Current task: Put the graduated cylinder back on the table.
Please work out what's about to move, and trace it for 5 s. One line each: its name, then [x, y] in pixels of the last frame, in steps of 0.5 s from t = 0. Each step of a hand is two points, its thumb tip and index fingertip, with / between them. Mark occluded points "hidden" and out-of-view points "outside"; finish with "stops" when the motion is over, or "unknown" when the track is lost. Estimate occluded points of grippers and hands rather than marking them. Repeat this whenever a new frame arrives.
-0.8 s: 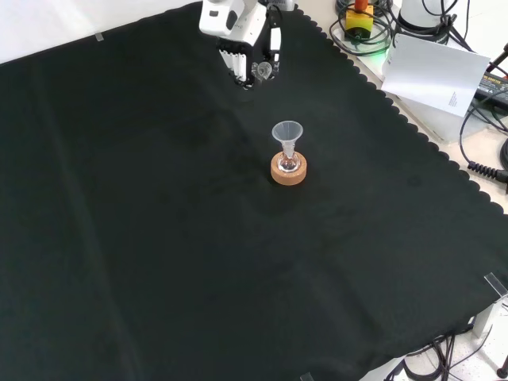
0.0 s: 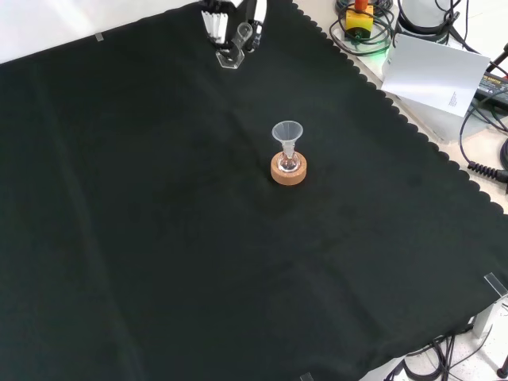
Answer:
clear graduated cylinder: [237, 45] [235, 64] [239, 94] [238, 115] [232, 128] [223, 131] [218, 134] [216, 139] [215, 142] stops
robot hand: [249, 51]/[229, 55] [247, 68]/[228, 70] [250, 98]/[232, 94] [249, 118]/[231, 115] [242, 131]/[224, 128] [233, 136]/[214, 132] [228, 139]/[210, 135] [227, 143]/[208, 138] [226, 146]/[207, 141] [225, 147]/[207, 143] [227, 150]/[210, 145]

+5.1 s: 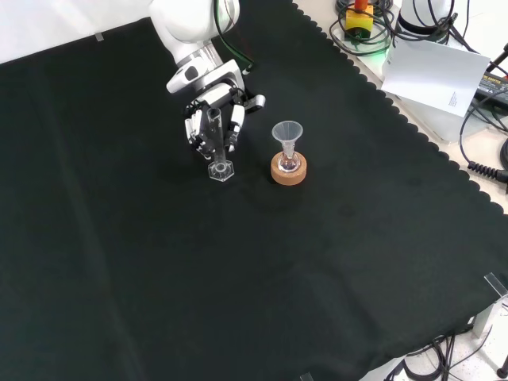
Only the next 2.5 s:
robot hand: [228, 150]/[210, 146] [228, 148]/[207, 145] [229, 147]/[203, 144] [229, 144]/[198, 143] [232, 139]/[189, 138] [229, 132]/[180, 129]

